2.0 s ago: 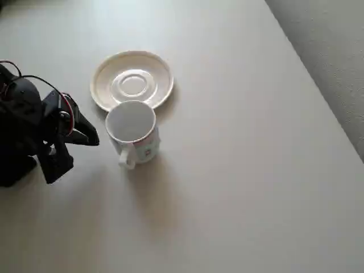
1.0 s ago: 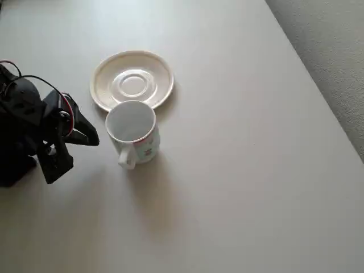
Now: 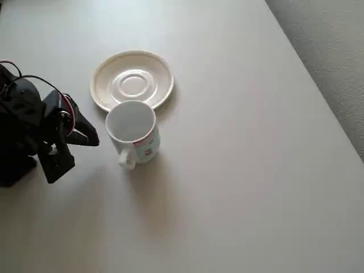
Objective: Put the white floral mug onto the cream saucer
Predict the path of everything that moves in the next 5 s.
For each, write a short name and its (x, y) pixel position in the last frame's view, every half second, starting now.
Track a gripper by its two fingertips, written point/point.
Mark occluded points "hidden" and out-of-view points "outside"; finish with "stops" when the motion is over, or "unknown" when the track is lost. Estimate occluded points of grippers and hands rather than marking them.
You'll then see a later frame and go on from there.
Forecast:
white floral mug: (133, 134) (133, 134) (133, 134) (133, 134) (132, 132) (132, 131) (124, 127) (115, 79) (115, 60) (120, 69) (125, 73)
black robot gripper: (98, 143)/(97, 146) (95, 122)/(93, 126) (109, 97)/(89, 110) (124, 135)/(104, 144) (122, 137)/(112, 142) (121, 138)/(115, 142) (111, 130)/(107, 133) (104, 85)/(100, 89) (105, 66)/(101, 70) (110, 75)/(106, 79) (115, 78)/(111, 82)

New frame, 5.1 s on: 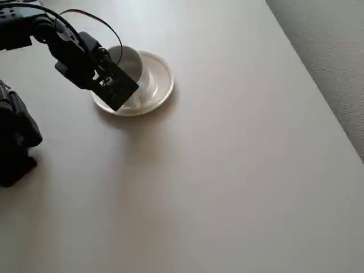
white floral mug: (126, 73) (123, 68) (123, 67) (126, 65) stops
black robot gripper: (116, 78)/(111, 82) (121, 69)/(108, 80) (118, 58)/(104, 69) (107, 32)/(92, 44) (89, 123)/(86, 126) (94, 143)/(92, 146) stops

